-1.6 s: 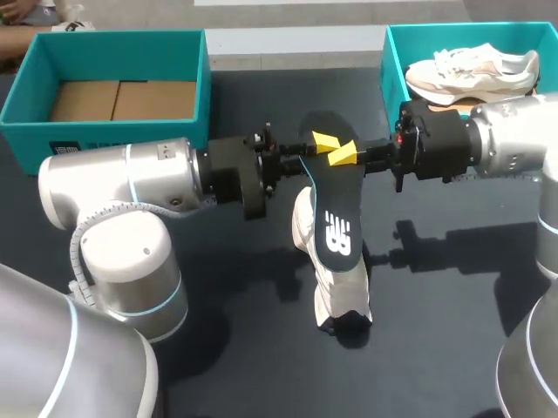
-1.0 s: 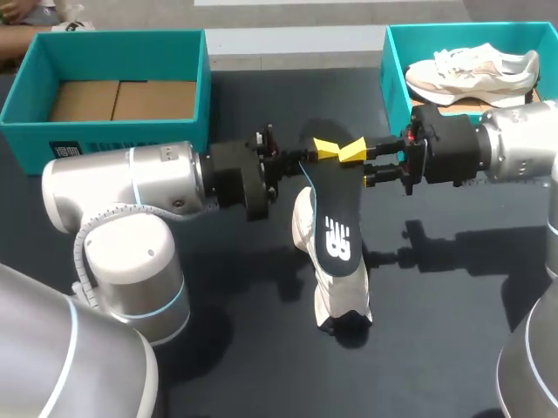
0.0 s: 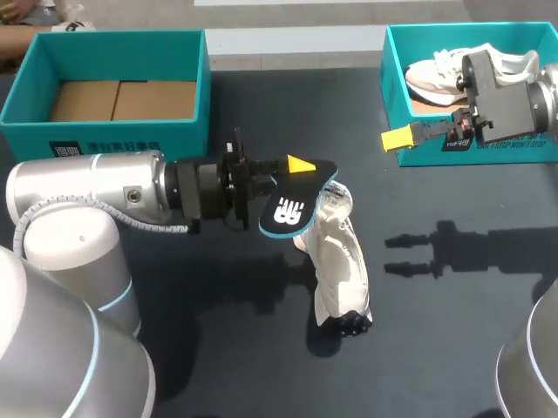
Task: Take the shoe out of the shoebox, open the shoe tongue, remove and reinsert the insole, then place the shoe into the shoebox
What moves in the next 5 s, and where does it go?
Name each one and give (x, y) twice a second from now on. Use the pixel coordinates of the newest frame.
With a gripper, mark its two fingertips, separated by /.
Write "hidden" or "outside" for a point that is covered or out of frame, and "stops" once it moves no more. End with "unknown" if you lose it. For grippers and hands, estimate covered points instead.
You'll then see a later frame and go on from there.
black insole: (302, 197) (301, 197) (301, 197) (302, 206) (307, 247) (312, 277) (316, 285) (316, 286) (317, 288) (326, 291) (335, 294)
robot's left gripper: (315, 173)/(315, 177) (314, 173)/(314, 178) (313, 173)/(314, 178) (318, 180)/(318, 184) (325, 222)/(326, 226) (326, 257)/(326, 261) (327, 262)/(326, 265) (326, 262)/(326, 266) (327, 262)/(327, 265) (338, 268)/(338, 271) (347, 269)/(347, 273)
robot's right gripper: (382, 148)/(384, 149) (386, 168)/(388, 157) (399, 183)/(394, 152) (400, 196)/(393, 157) (386, 238)/(376, 194) (375, 280)/(369, 237) (372, 279)/(366, 236) (371, 282)/(363, 236) (374, 280)/(366, 235) stops

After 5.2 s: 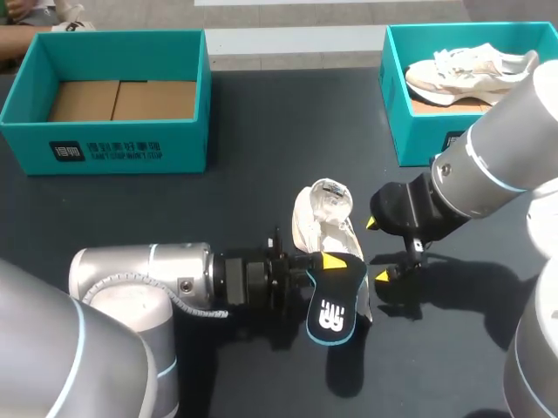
black insole: (337, 294) (343, 291) (344, 286) (345, 280) (343, 276) (344, 276) (343, 273) (342, 269) (340, 264) (339, 255) (338, 253)
robot's left gripper: (345, 270)/(345, 273) (352, 269)/(352, 273) (357, 268)/(357, 272) (353, 263)/(353, 266) (349, 257)/(349, 261) (352, 245)/(353, 261) (351, 251)/(351, 267) (346, 262)/(346, 274) (343, 270)/(343, 274) (338, 260)/(338, 264) (341, 251)/(341, 261)

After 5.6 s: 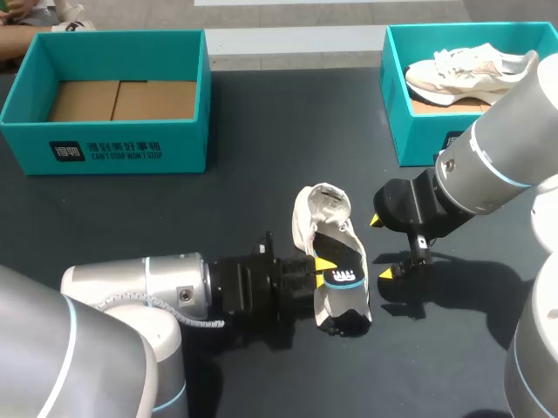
black insole: (337, 254) (338, 248) (340, 245) (339, 245) (338, 244) (340, 246) (338, 243) (338, 244) (337, 246) stops
robot's left gripper: (335, 268)/(335, 274) (335, 267)/(335, 269) (339, 256)/(340, 265) (339, 269)/(339, 271) (335, 263)/(335, 265) (339, 257)/(340, 272) (337, 268)/(337, 270) (340, 255)/(340, 273) (337, 247)/(337, 276) (321, 228)/(315, 267) (324, 206)/(300, 254)
robot's right gripper: (385, 278)/(376, 233) (385, 278)/(376, 233) (385, 278)/(376, 233) (385, 278)/(376, 233) (385, 278)/(376, 233) (385, 278)/(376, 233) (385, 278)/(376, 233) (385, 278)/(376, 233) (385, 278)/(376, 233) (387, 277)/(379, 231) (428, 254)/(416, 209)

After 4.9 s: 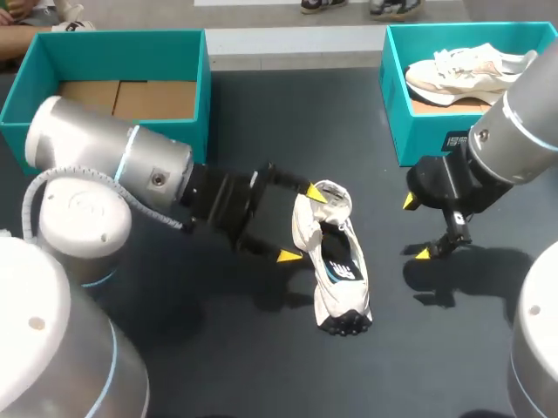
robot's left gripper: (323, 207)/(302, 256) (327, 206)/(294, 249) (320, 208)/(287, 237) (322, 228)/(318, 230) (323, 241)/(322, 241) (335, 253)/(334, 253) (341, 272)/(340, 272) (342, 280)/(341, 280) (348, 294)/(347, 294) (343, 295)/(342, 295) (340, 268)/(339, 269)
robot's right gripper: (420, 260)/(408, 216) (462, 222)/(447, 175) (485, 201)/(468, 153) stops

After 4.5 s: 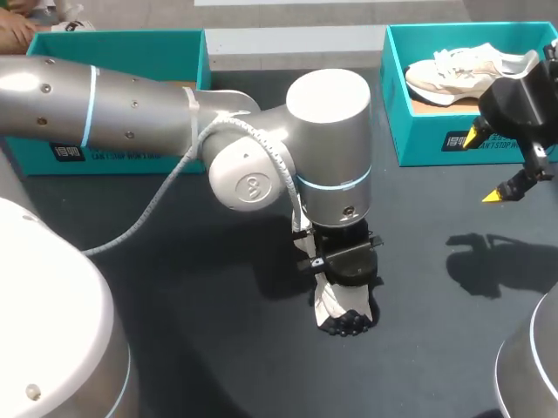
robot's left gripper: (343, 295)/(342, 295) (340, 268)/(339, 269) (343, 248)/(324, 256) (352, 244)/(306, 253) (350, 224)/(302, 229) (342, 201)/(301, 204) (339, 213)/(318, 215) (344, 234)/(325, 236) (346, 234)/(328, 235) (336, 253)/(327, 254) (339, 237)/(322, 246)

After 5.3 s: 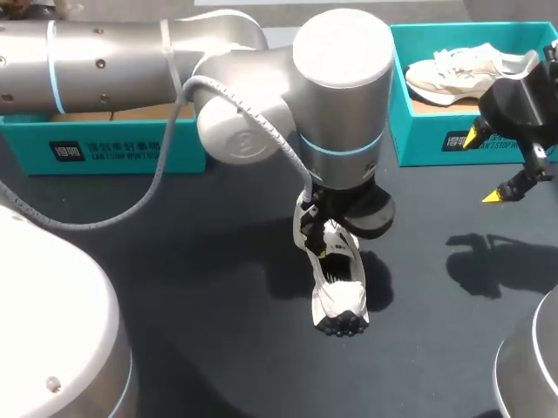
white sneaker: (331, 258) (331, 258) (331, 258) (331, 258) (331, 258) (330, 258) (327, 259) (319, 246) (300, 204) (282, 168) (272, 161)
robot's left gripper: (350, 226)/(323, 253) (344, 227)/(319, 268) (328, 249)/(328, 296) (344, 270)/(347, 307) (345, 284)/(350, 319) (345, 301)/(350, 330) (344, 320)/(346, 329) (326, 313)/(327, 321) (297, 268)/(296, 277) (273, 223)/(271, 232) (250, 209)/(246, 217)

